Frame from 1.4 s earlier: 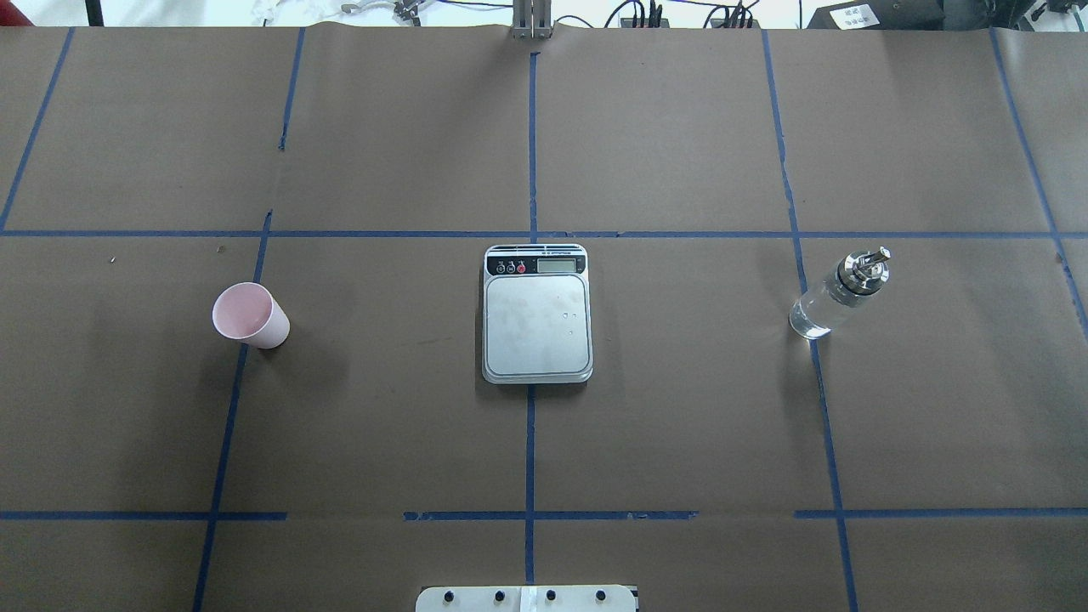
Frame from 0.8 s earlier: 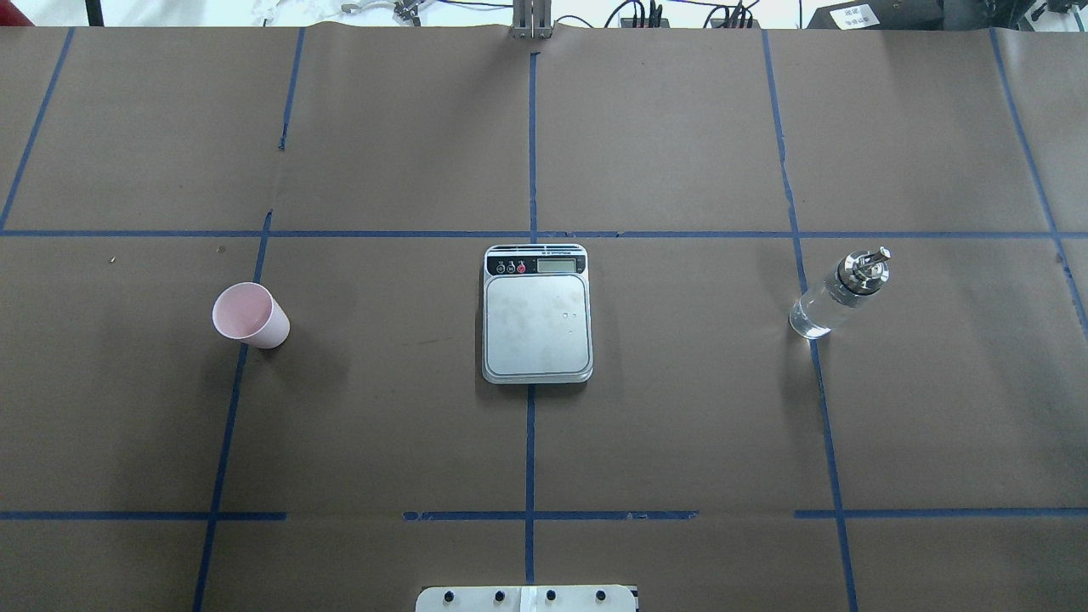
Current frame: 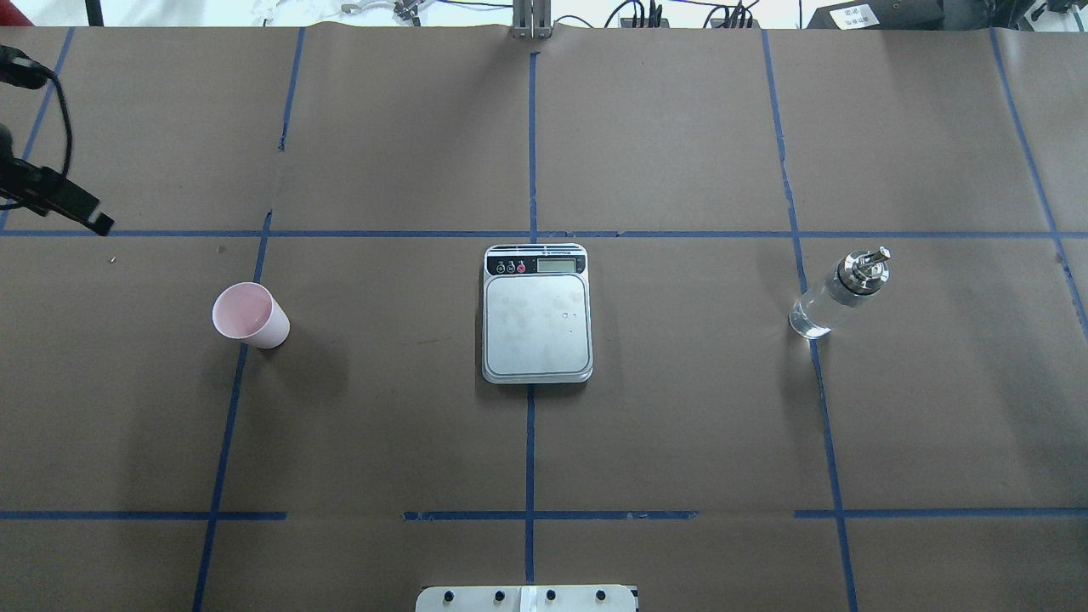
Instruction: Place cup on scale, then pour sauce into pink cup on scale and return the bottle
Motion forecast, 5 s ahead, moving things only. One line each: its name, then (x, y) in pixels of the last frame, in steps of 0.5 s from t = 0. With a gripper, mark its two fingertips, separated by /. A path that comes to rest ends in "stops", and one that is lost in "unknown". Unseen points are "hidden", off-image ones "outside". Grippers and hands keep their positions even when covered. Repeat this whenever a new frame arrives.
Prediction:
pink cup: (252, 316) (252, 316) (252, 316) (252, 316) (252, 316) (282, 292) (365, 294) (464, 305) (537, 313) stops
robot's left gripper: (95, 239)/(152, 256) (148, 279)/(205, 294) (169, 289)/(225, 305) (190, 299)/(241, 316) (212, 308)/(236, 316) (244, 298)/(246, 298) (392, 291)/(395, 290) (496, 314)/(499, 314) (506, 319)/(508, 318) (509, 317)/(513, 316) (502, 302)/(524, 298)
robot's right gripper: outside outside outside outside outside outside outside (1072, 208)/outside (1060, 211)/outside (1058, 212)/outside (1043, 222)/outside

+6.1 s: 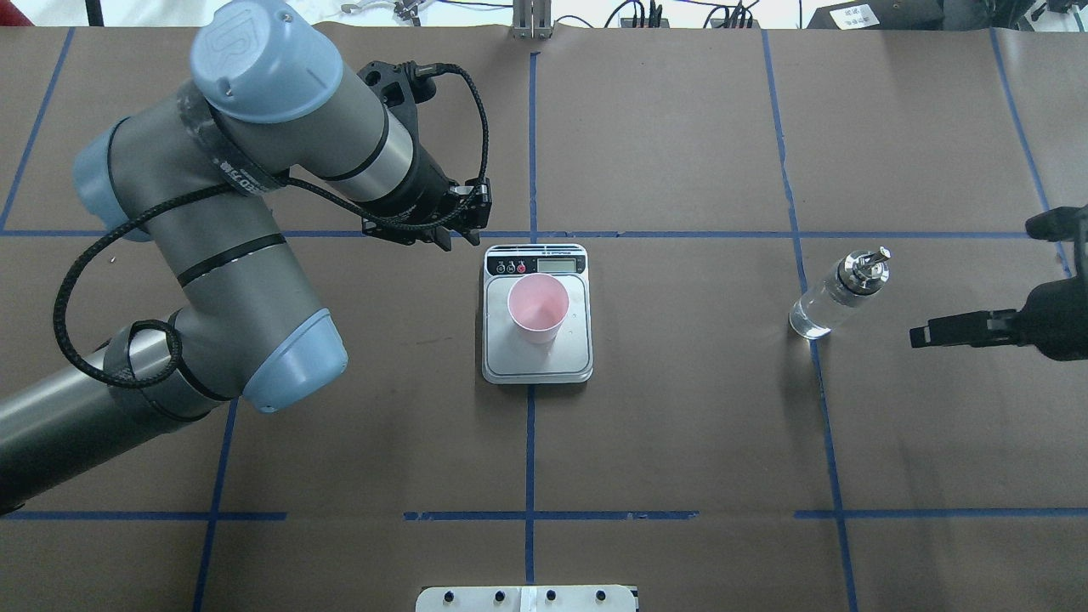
clear glass bottle with metal spout: (836, 296) (836, 296) (836, 296) (836, 296) (836, 296) (836, 296) (836, 294) (835, 292) (834, 290) (833, 285) (820, 260)
robot's left gripper: (448, 244)/(475, 238) (414, 234)/(444, 231) (405, 234)/(439, 230) (403, 235)/(438, 232) (401, 237)/(436, 233) (397, 238)/(433, 235) (391, 241)/(428, 237) stops
robot's right gripper: (914, 338)/(972, 337) (839, 348)/(900, 355) (824, 331)/(886, 338) (824, 332)/(889, 334) (820, 319)/(887, 317) (817, 317)/(884, 314) (804, 303)/(870, 301) (818, 283)/(885, 282) (802, 273)/(868, 272) (804, 272)/(862, 272) (792, 245)/(841, 240)

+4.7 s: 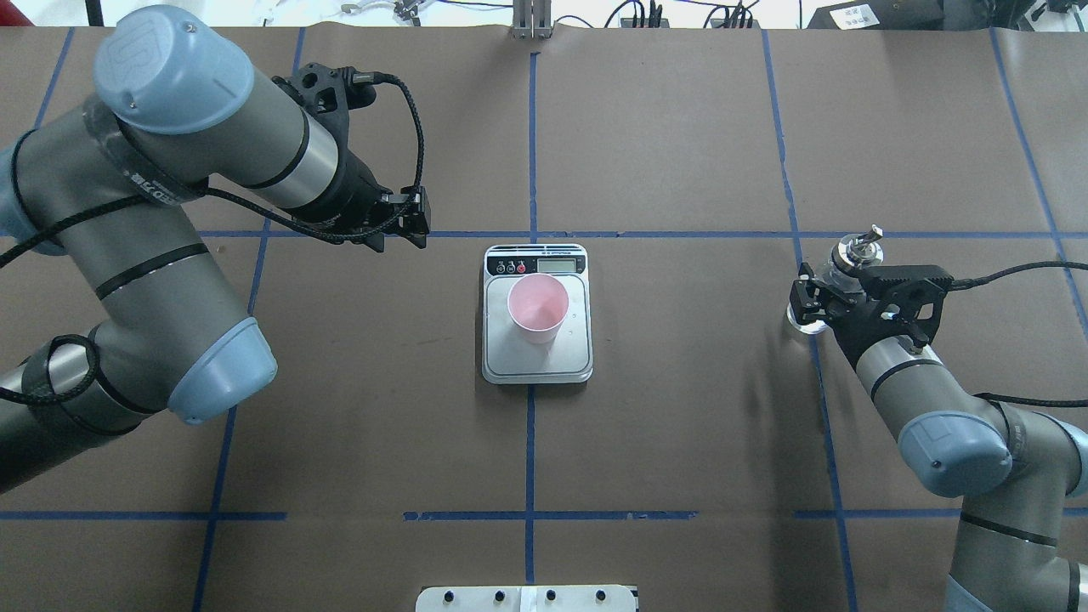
clear glass bottle with metal spout: (833, 284) (808, 249) (761, 236) (725, 239) (690, 242) (670, 246) (661, 251) (660, 250) (662, 246) stops
robot's left gripper: (383, 245)/(422, 241) (384, 243)/(424, 239) (375, 233)/(414, 229) (365, 219)/(405, 214) (335, 200)/(375, 193) (257, 182)/(296, 182) (224, 174)/(263, 177) stops
robot's right gripper: (805, 266)/(851, 265) (775, 233)/(825, 226) (720, 223)/(770, 209) (678, 215)/(727, 194) (654, 234)/(699, 208) (649, 246)/(681, 212) (637, 252)/(657, 215) (645, 257)/(657, 220) (651, 251)/(654, 213) stops

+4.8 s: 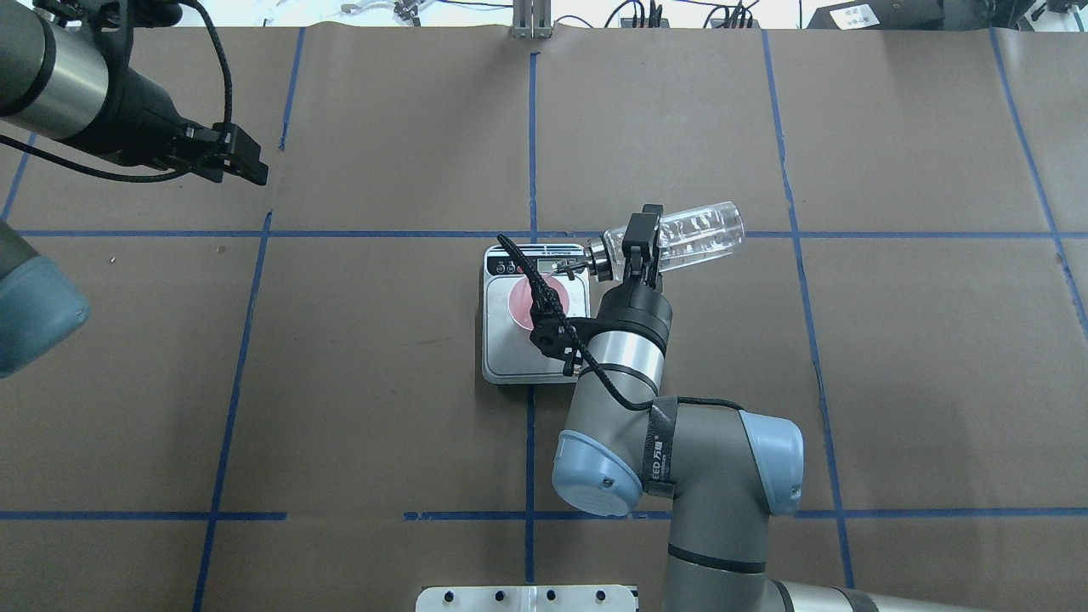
clear glass bottle with metal spout: (665, 240) (667, 237) (672, 250) (677, 273) (683, 293) (731, 298) (785, 302) (802, 304) (809, 304) stops
robot's right gripper: (657, 248)/(654, 210) (658, 245)/(656, 207) (658, 247)/(667, 210) (641, 273)/(674, 247) (663, 275)/(708, 260) (710, 275)/(759, 268) (763, 275)/(812, 272) (782, 282)/(830, 281) (784, 284)/(836, 284) (778, 284)/(846, 285) (791, 302)/(860, 301)

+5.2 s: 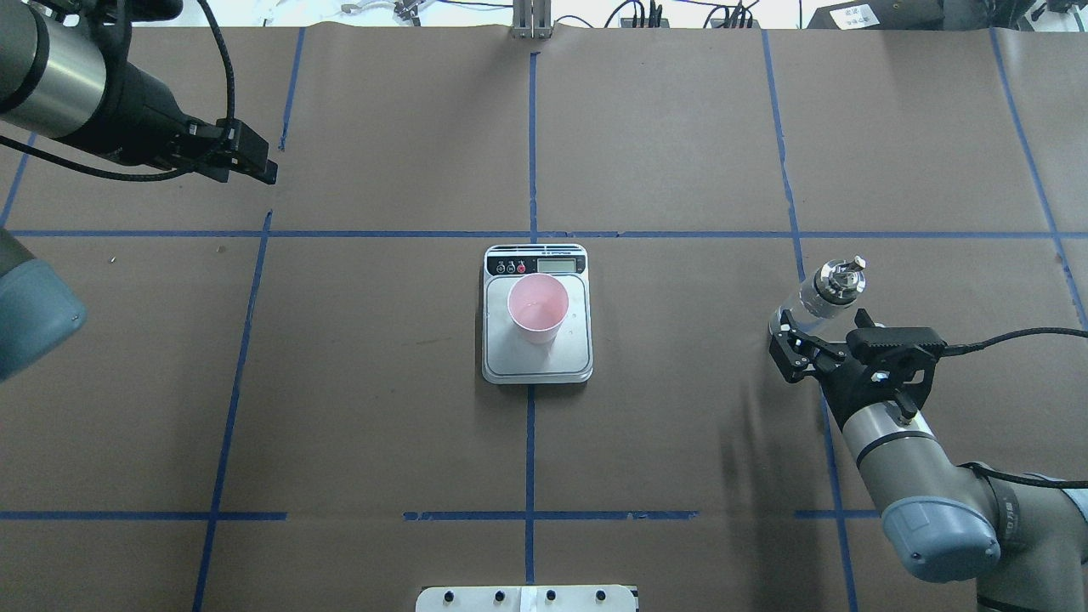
robot's left gripper: (228, 174)/(273, 176) (229, 175)/(274, 176) (204, 176)/(246, 182) (106, 174)/(147, 188) outside/(38, 169) outside outside outside outside outside outside
robot's right gripper: (788, 314)/(857, 312) (840, 346)/(910, 342) (895, 360)/(966, 348) (1005, 303)/(1074, 281) outside outside outside outside outside outside outside

